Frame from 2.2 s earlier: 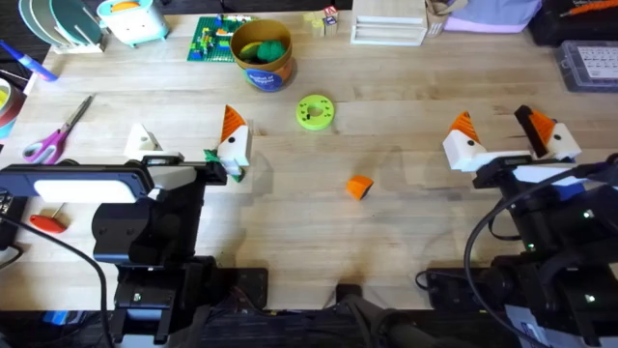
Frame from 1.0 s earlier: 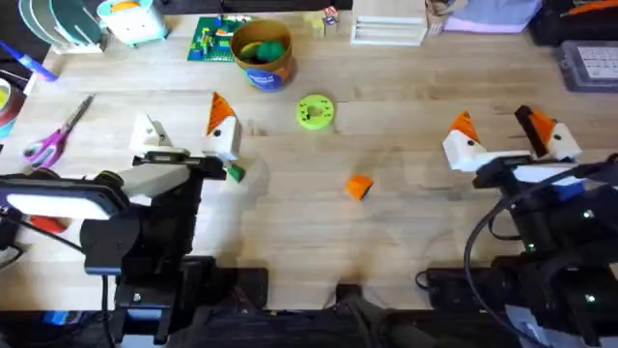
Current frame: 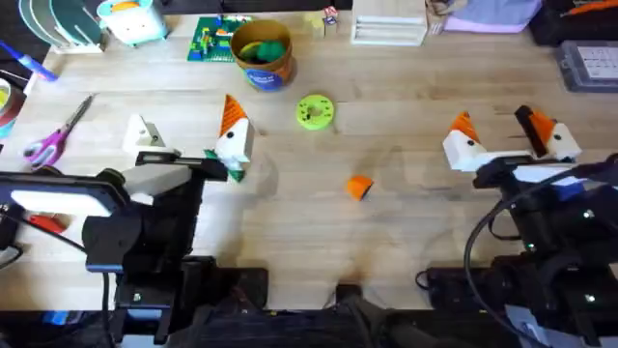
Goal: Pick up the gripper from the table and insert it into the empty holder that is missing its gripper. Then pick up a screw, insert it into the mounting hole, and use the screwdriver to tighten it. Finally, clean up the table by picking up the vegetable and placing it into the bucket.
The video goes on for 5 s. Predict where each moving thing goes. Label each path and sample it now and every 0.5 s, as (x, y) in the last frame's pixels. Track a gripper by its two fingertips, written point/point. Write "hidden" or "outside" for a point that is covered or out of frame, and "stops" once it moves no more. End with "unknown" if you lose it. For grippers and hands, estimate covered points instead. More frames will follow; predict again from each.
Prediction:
left gripper: (136, 114)/(227, 94) (136, 114)/(227, 94) (169, 123)/(253, 115) (206, 125)/(288, 137) (244, 127)/(322, 159) (250, 128)/(329, 163) stops
right gripper: (466, 111)/(521, 107) (466, 111)/(521, 107) (466, 111)/(521, 107) (466, 111)/(521, 107) (466, 111)/(521, 107) (466, 111)/(521, 107) (468, 110)/(519, 110) (456, 124)/(501, 124) (451, 123)/(497, 121) (432, 131)/(476, 124) (395, 157)/(431, 145)

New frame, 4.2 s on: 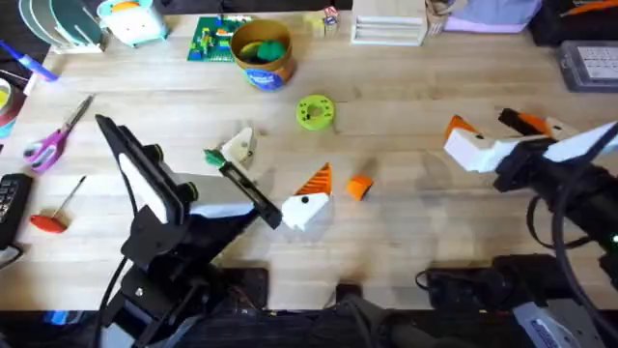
orange gripper finger with black pad: (360, 187) (360, 187) (360, 187) (360, 187) (360, 187) (359, 187) (342, 165) (319, 138) (293, 134) (279, 144) (276, 147)
right gripper: (454, 115)/(502, 112) (417, 141)/(458, 132) (381, 168)/(414, 153) (350, 189)/(374, 170) (350, 188)/(367, 174) (353, 187)/(364, 178) (337, 163)/(346, 161) (316, 134)/(323, 139) (290, 128)/(297, 138) (278, 136)/(284, 147) (275, 139)/(281, 149)

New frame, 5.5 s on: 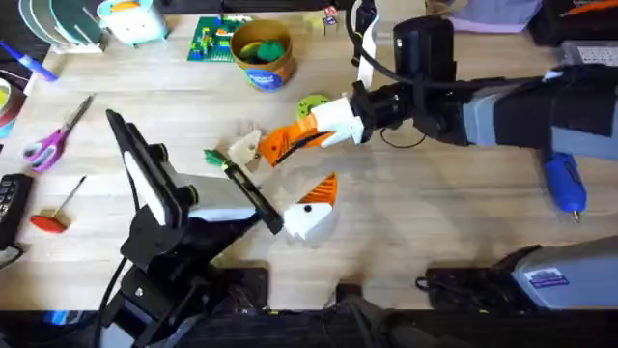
orange gripper finger with black pad: (278, 146) (273, 145) (268, 146) (264, 146) (258, 143) (255, 141) (255, 141) (262, 145) (269, 148) (273, 150) (273, 151)
left gripper: (259, 130)/(336, 172) (253, 129)/(330, 165) (254, 129)/(331, 166) (253, 129)/(331, 166) (247, 127)/(326, 161) (244, 126)/(323, 158) (243, 126)/(323, 158) (254, 128)/(331, 167) (261, 130)/(336, 174) (264, 132)/(339, 178) (265, 132)/(340, 179)
right gripper: (275, 138)/(282, 149) (270, 137)/(277, 148) (263, 137)/(271, 148) (255, 136)/(265, 148) (250, 134)/(260, 145) (247, 133)/(257, 145) (246, 132)/(257, 145) (256, 136)/(267, 147) (263, 135)/(274, 146) (266, 135)/(278, 147) (265, 135)/(280, 149)

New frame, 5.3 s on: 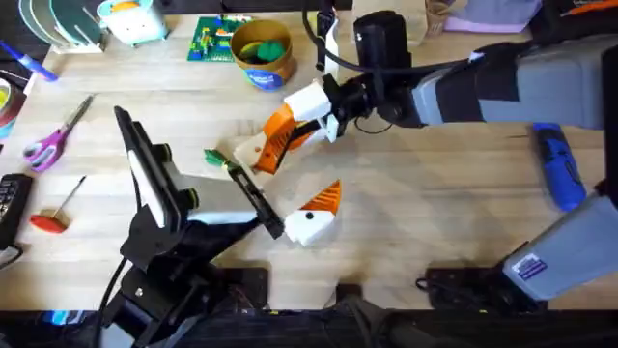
orange gripper finger with black pad: (273, 151) (274, 150) (273, 151) (273, 151) (277, 145) (267, 143) (254, 143) (249, 141) stops
left gripper: (265, 132)/(340, 179) (266, 132)/(340, 179) (266, 132)/(340, 179) (266, 132)/(340, 179) (266, 132)/(340, 179) (255, 130)/(331, 168) (244, 128)/(322, 157) (238, 127)/(318, 151) stops
right gripper: (265, 133)/(281, 150) (275, 120)/(289, 138) (278, 127)/(288, 144) (279, 132)/(287, 142) (283, 128)/(291, 137) (270, 122)/(278, 134) (255, 121)/(263, 134) (251, 119)/(259, 133) stops

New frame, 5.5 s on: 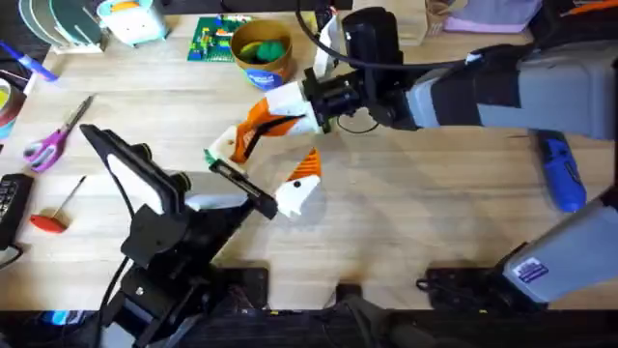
orange gripper finger with black pad: (247, 140) (253, 143) (254, 144) (255, 145) (254, 143) (250, 136) (248, 137) (250, 138) (257, 142) (267, 145) (276, 148)
left gripper: (235, 126)/(315, 147) (240, 124)/(322, 153) (242, 124)/(323, 154) (243, 125)/(323, 155) (243, 125)/(322, 154) (236, 123)/(318, 148) (235, 123)/(317, 147) (235, 124)/(318, 148) (245, 125)/(325, 157) (256, 129)/(334, 169) (267, 133)/(341, 180)
right gripper: (247, 122)/(256, 133) (244, 135)/(255, 150) (246, 137)/(257, 151) (250, 137)/(260, 149) (252, 134)/(262, 146) (247, 125)/(256, 137) (241, 127)/(250, 140) (241, 127)/(251, 141) (247, 130)/(257, 145) (248, 132)/(263, 151) (248, 133)/(268, 156)

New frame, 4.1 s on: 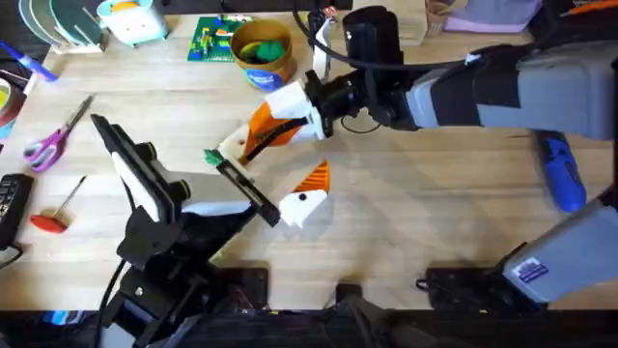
orange gripper finger with black pad: (259, 143) (269, 146) (277, 149) stops
left gripper: (247, 125)/(326, 159) (259, 130)/(335, 172) (267, 133)/(342, 181) stops
right gripper: (248, 130)/(259, 146) (248, 133)/(264, 153) (249, 131)/(270, 155) (266, 98)/(287, 120) (301, 65)/(323, 77) (311, 92)/(335, 84) (305, 113)/(323, 82) (303, 120)/(316, 90) (302, 123)/(312, 101) (301, 119)/(309, 108) (307, 112)/(312, 105)

